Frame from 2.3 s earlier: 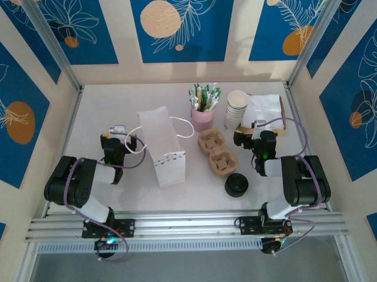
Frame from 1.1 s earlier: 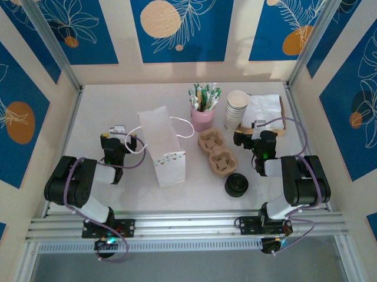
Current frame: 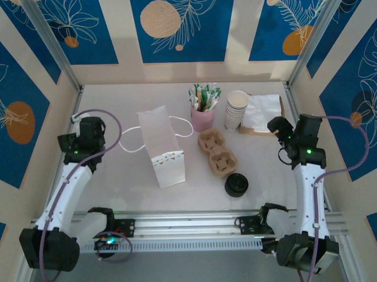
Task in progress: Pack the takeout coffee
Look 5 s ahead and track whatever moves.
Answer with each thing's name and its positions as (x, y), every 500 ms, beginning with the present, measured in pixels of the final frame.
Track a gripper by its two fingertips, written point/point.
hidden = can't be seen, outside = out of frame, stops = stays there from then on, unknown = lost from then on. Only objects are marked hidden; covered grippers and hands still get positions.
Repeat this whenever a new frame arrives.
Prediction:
paper coffee cup: (237, 103) (237, 103) (237, 103) (237, 103) (237, 103) (234, 103) (236, 93) (235, 94) (226, 141) (208, 174) (189, 177)
robot's left gripper: (65, 137)/(90, 131) (93, 123)/(107, 117) (107, 142)/(117, 137) (108, 147)/(117, 141) (109, 149)/(118, 143) (111, 150)/(120, 144) (112, 150)/(120, 144) (111, 150)/(119, 143) (112, 158)/(119, 149) (117, 172)/(123, 163) (122, 177)/(128, 168)
robot's right gripper: (274, 124)/(287, 140) (258, 106)/(268, 115) (248, 102)/(256, 108) (242, 100)/(249, 105) (243, 103)/(249, 106) (244, 102)/(246, 103) (246, 96)/(246, 96) (256, 80)/(256, 80) (244, 147)/(244, 147) (216, 183)/(216, 183) (200, 173)/(201, 173)

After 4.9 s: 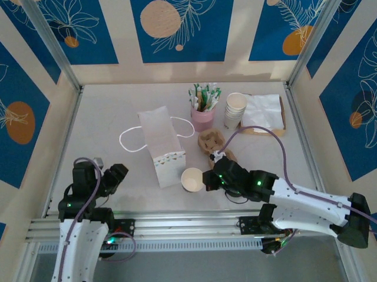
white paper bag: (163, 147) (155, 140) (152, 136) stops
paper coffee cup: (193, 180) (184, 168) (186, 165) (194, 173) (198, 177) stops
robot's left gripper: (121, 178)/(127, 169) (126, 175)/(132, 167) (135, 177)/(142, 170) (135, 176)/(143, 168) (136, 176)/(143, 169) (136, 178)/(143, 170) (135, 178)/(143, 170) (135, 178)/(143, 171) (134, 180)/(142, 172) stops
robot's right gripper: (204, 176)/(204, 175) (195, 164)/(195, 164) (195, 156)/(196, 156) (208, 170)/(209, 170) (209, 172)/(210, 172) (209, 173)/(211, 174) (205, 174)/(210, 175) (213, 166)/(223, 168) (230, 172)/(246, 177) (229, 179)/(247, 184) (229, 181)/(246, 186)

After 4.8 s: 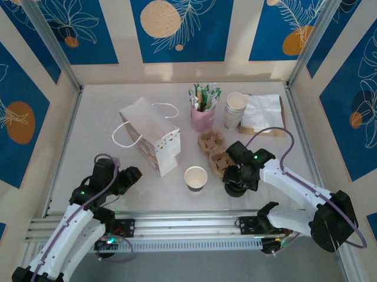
black cup lid: (237, 184) (236, 183) (235, 181) (230, 179) (214, 176) (198, 175) (196, 175) stops
robot's right gripper: (229, 180)/(247, 185) (230, 181)/(246, 186) (231, 180)/(246, 184) (222, 174)/(238, 176) (210, 176)/(227, 176) (190, 178)/(205, 174) stops

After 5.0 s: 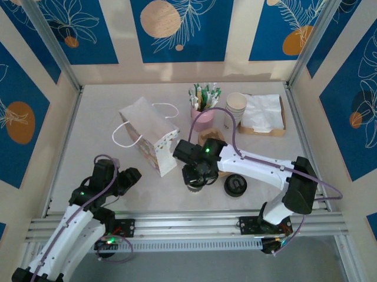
robot's left gripper: (132, 182)/(140, 175) (132, 182)/(140, 175) (133, 184)/(140, 177) (134, 185)/(142, 178) (135, 186)/(142, 179) (135, 186)/(142, 180) (135, 186)/(142, 180) (135, 186)/(142, 180) (136, 187)/(143, 181) (142, 189)/(148, 184) (167, 193)/(170, 190)

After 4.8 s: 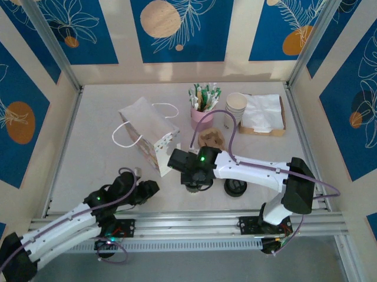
robot's left gripper: (155, 191)/(159, 188) (176, 191)/(179, 188) (178, 186)/(182, 183) (179, 187)/(183, 184) (181, 188)/(185, 185) (180, 187)/(185, 184) (182, 184)/(187, 181) (186, 184)/(191, 181) (186, 187)/(190, 184) (184, 187)/(189, 185) (177, 188)/(183, 186)

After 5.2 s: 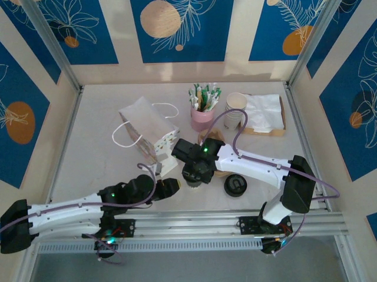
brown pulp cup carrier: (217, 152) (217, 152) (217, 152) (217, 152) (217, 152) (217, 152) (217, 152) (218, 151) (218, 147) (217, 135) (205, 119)
robot's left gripper: (174, 186)/(180, 184) (167, 185)/(175, 184) (153, 177)/(163, 176) (138, 177)/(149, 175) (130, 177)/(145, 172) (128, 177)/(143, 172) (130, 177)/(147, 172) (129, 174)/(145, 170) (124, 167)/(140, 165) (141, 146)/(157, 146) (116, 129)/(132, 123)
robot's right gripper: (190, 172)/(202, 177) (189, 170)/(203, 175) (200, 153)/(215, 151) (211, 151)/(222, 146) (212, 150)/(220, 146) (212, 151)/(220, 147) (213, 151)/(221, 147) (213, 150)/(220, 147) (214, 146)/(221, 143) (214, 133)/(222, 130) (204, 120)/(212, 117)

